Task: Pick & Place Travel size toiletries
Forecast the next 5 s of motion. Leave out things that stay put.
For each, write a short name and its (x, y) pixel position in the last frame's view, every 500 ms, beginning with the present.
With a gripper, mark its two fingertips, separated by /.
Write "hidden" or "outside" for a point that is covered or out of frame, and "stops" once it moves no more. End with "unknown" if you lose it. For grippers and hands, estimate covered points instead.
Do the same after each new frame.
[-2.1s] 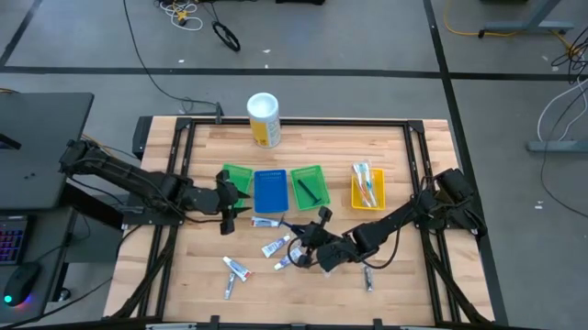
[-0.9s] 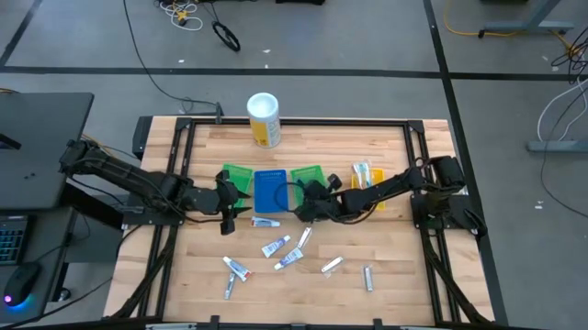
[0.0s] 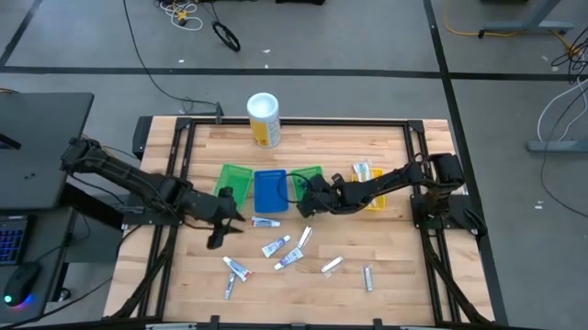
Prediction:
blue and red toothpaste tube: (237, 269) (237, 269) (237, 269) (238, 269) (239, 261) (240, 254) (241, 247) hidden hidden hidden (239, 188)
robot's left gripper: (245, 221)/(244, 231) (238, 251)/(235, 261) (238, 259)/(234, 269) (236, 261)/(230, 272) (237, 259)/(231, 269) (237, 259)/(234, 264) (237, 234)/(236, 241) (229, 189)/(232, 195) (229, 187)/(233, 191) (232, 188)/(237, 195) (231, 183)/(236, 192)
robot's right gripper: (309, 191)/(313, 188) (303, 190)/(309, 185) (295, 190)/(301, 181) (293, 191)/(301, 182) (293, 191)/(301, 182) (293, 191)/(301, 182) (293, 191)/(301, 182) (293, 192)/(300, 183) (293, 193)/(300, 184) (293, 195)/(300, 185) (293, 202)/(299, 192)

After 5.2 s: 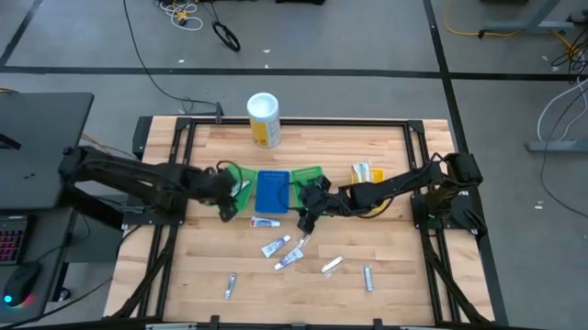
robot's left gripper: (233, 192)/(238, 201) (231, 243)/(235, 252) (229, 269)/(235, 278) (225, 276)/(233, 284) (226, 275)/(233, 284) (225, 286)/(233, 294) (226, 281)/(233, 288) (227, 277)/(229, 279) (233, 256)/(236, 259) (254, 211)/(257, 215) (273, 183)/(275, 186)
robot's right gripper: (294, 208)/(299, 197) (293, 212)/(298, 201) (293, 212)/(298, 201) (293, 212)/(297, 201) (292, 212)/(297, 200) (291, 214)/(295, 202) (291, 214)/(295, 202) (291, 214)/(295, 202) (291, 214)/(296, 202) (298, 222)/(301, 210) (308, 235)/(311, 223)

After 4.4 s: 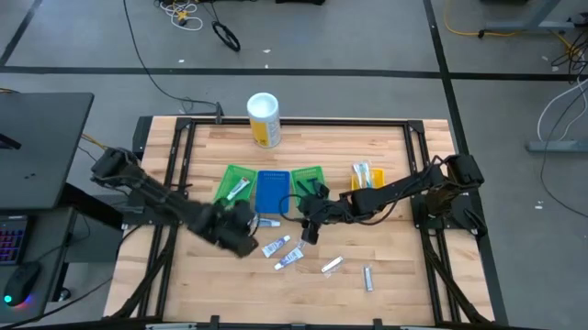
robot's left gripper: (247, 223)/(249, 226) (268, 186)/(270, 189) (273, 184)/(275, 186) (276, 188)/(278, 191) (274, 186)/(278, 194) (275, 194)/(278, 203) (277, 223)/(281, 233) (281, 236)/(284, 245) (279, 235)/(283, 244) (283, 240)/(286, 249) (282, 236)/(286, 249)
robot's right gripper: (294, 219)/(298, 207) (308, 234)/(311, 222) (309, 234)/(312, 222) (311, 234)/(313, 222) (311, 234)/(313, 222) (311, 234)/(313, 221) (308, 229)/(310, 216) stops

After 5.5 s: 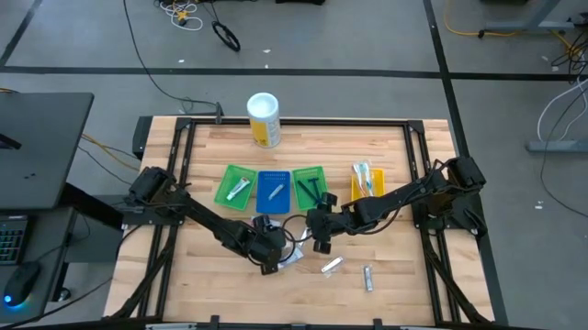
robot's left gripper: (277, 237)/(280, 251) (279, 242)/(280, 250) (279, 242)/(280, 248) (264, 224)/(266, 229) (239, 188)/(243, 192) (243, 185)/(247, 188) (241, 183)/(247, 189) (243, 172)/(249, 180) (238, 165)/(244, 173) stops
robot's right gripper: (308, 229)/(310, 217) (308, 230)/(310, 217) (308, 230)/(310, 217) (308, 230)/(310, 217) (306, 230)/(308, 218) (305, 231)/(307, 218) (305, 231)/(307, 218) (307, 240)/(306, 227) (306, 244)/(302, 232) stops

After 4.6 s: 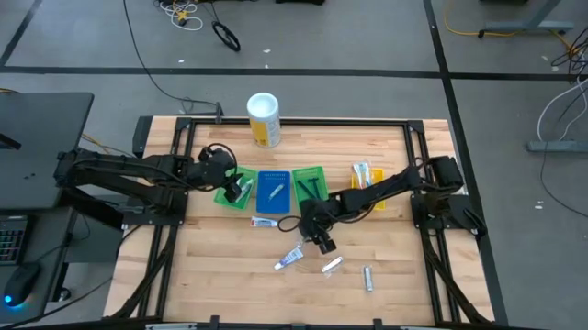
plastic-wrapped nail clipper: (304, 237) (304, 238) (304, 238) (299, 233) (278, 202) (276, 197) stops
robot's left gripper: (237, 166)/(243, 174) (237, 166)/(243, 174) (237, 166)/(243, 174) (238, 168)/(244, 176) (244, 173)/(249, 182) (245, 174)/(249, 183) (245, 175)/(249, 184) (248, 193)/(251, 204) (274, 233)/(275, 244) (282, 245)/(284, 254) (284, 252)/(284, 261)
robot's right gripper: (307, 242)/(302, 231) (307, 241)/(303, 233) (306, 241)/(304, 238) (300, 239)/(299, 235) (280, 204)/(280, 200) (274, 196)/(275, 192) (273, 199)/(275, 190) (282, 224)/(282, 212) (295, 244)/(294, 232) (298, 251)/(297, 240) (298, 252)/(297, 241)

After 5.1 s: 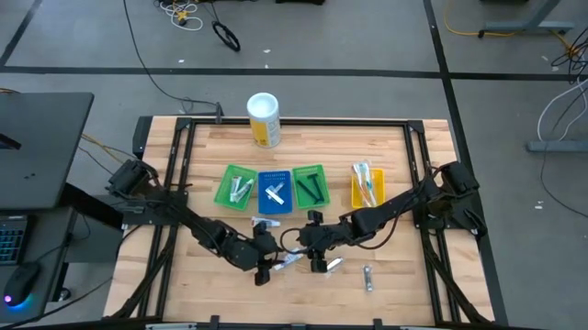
white and blue toothpaste tube: (289, 258) (289, 258) (290, 258) (292, 265) (293, 268) (292, 269) (276, 248) (244, 206) (236, 190) (236, 186) (236, 184)
robot's left gripper: (283, 252)/(284, 261) (284, 252)/(286, 264) (283, 255)/(285, 268) (286, 257)/(288, 270) (286, 262)/(286, 273) (285, 265)/(285, 272) (270, 245)/(271, 252) (236, 205)/(240, 212) (227, 189)/(231, 194) (229, 185)/(235, 192) (235, 183)/(242, 191)
robot's right gripper: (298, 252)/(297, 241) (298, 248)/(298, 237) (298, 248)/(298, 237) (296, 249)/(297, 237) (297, 249)/(297, 238) (297, 251)/(297, 239) (298, 250)/(299, 239) (298, 250)/(299, 239) (298, 250)/(299, 239) (299, 252)/(299, 241) (313, 264)/(311, 250)

